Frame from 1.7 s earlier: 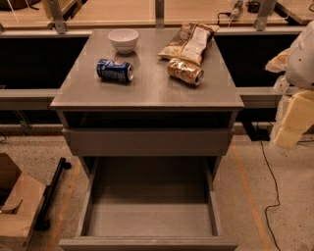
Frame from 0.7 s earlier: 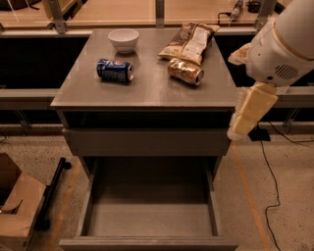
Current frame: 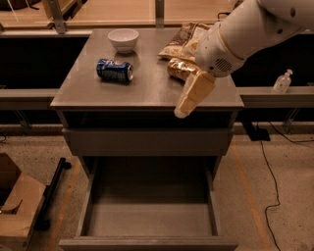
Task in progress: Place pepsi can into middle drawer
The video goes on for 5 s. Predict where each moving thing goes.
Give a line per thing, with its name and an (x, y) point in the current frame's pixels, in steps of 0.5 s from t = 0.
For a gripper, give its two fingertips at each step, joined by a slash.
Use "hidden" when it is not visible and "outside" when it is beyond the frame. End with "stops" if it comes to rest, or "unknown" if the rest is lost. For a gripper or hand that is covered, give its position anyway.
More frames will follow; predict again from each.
robot gripper: (179, 114)/(183, 51) (172, 110)/(175, 47) (155, 94)/(159, 34) (139, 88)/(146, 36) (123, 85)/(130, 39) (120, 86)/(128, 41) (116, 87)/(126, 45) (110, 87)/(121, 50) (106, 83)/(115, 58) (108, 85)/(115, 63) (114, 90)/(121, 68)

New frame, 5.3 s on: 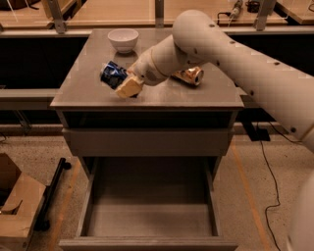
blue pepsi can: (119, 79) (127, 90) (135, 100) (142, 120) (150, 158) (151, 186) (148, 188) (149, 199) (150, 209) (151, 216) (154, 219)
robot gripper: (119, 94)/(126, 72) (127, 105)/(134, 81) (135, 116)/(141, 91) (142, 135)/(148, 110) (149, 172)/(154, 148) (150, 199)/(156, 176) (147, 201)/(153, 178) (149, 211)/(154, 189) (149, 221)/(154, 200) (149, 228)/(156, 207) (152, 230)/(158, 210)

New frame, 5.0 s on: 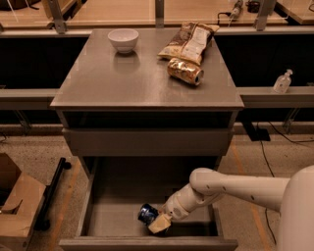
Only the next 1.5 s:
blue pepsi can: (154, 219) (154, 218) (149, 223) (143, 228)
robot gripper: (152, 230)/(158, 210) (152, 229)/(159, 209) (152, 232)/(162, 205) (152, 236)/(165, 201)

